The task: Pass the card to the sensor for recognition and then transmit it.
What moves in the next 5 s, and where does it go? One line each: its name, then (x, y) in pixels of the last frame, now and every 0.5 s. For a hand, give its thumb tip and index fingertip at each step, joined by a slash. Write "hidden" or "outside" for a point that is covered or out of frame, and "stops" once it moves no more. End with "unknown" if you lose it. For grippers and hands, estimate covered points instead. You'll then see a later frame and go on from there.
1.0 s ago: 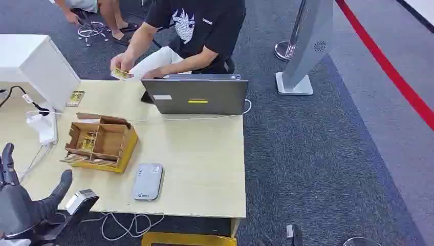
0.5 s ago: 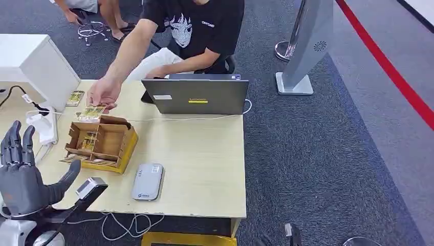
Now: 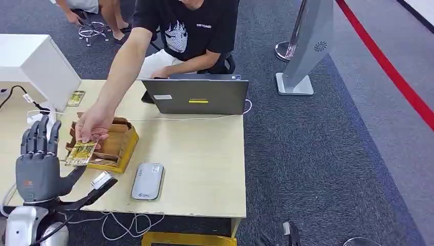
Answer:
yellow printed card: (81, 153) (94, 141) (100, 139) (98, 126) (99, 121) (141, 158) (146, 164) (143, 169) (142, 168) (128, 148) (109, 125)
left robot hand: (83, 165)/(58, 122) (103, 138)/(96, 105) (101, 141)/(96, 103) (96, 129)/(97, 122) (98, 125)/(99, 118) (141, 164)/(142, 156) (146, 169)/(146, 161) (146, 173)/(147, 166) (141, 171)/(143, 165) (127, 151)/(128, 145) (106, 129)/(106, 124)
human hand on the left: (85, 141)/(78, 141) (95, 133)/(92, 132) (103, 131)/(96, 130) (99, 118)/(92, 117) (144, 64)/(139, 65) (205, 75)/(211, 78) (206, 67)/(207, 75) (205, 66)/(205, 75) (194, 60)/(193, 67) (151, 75)/(147, 87) (113, 104)/(108, 111)

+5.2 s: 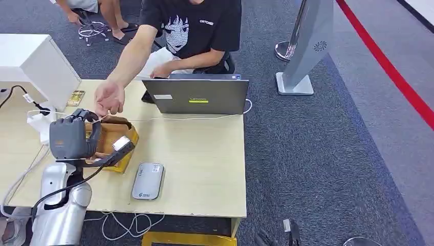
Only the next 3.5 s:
yellow printed card: (101, 118) (112, 83) (117, 92) (117, 92) (117, 92) hidden hidden hidden
left robot hand: (97, 122)/(97, 118) (102, 127)/(83, 94) (121, 161)/(113, 123) (121, 178)/(115, 140) (114, 182)/(111, 145) (108, 177)/(107, 150) (103, 172)/(104, 154) (98, 166)/(100, 159)
human hand on the left: (104, 114)/(101, 117) (113, 79)/(106, 84) (117, 91)/(109, 97) outside outside outside outside (116, 115)/(106, 123)

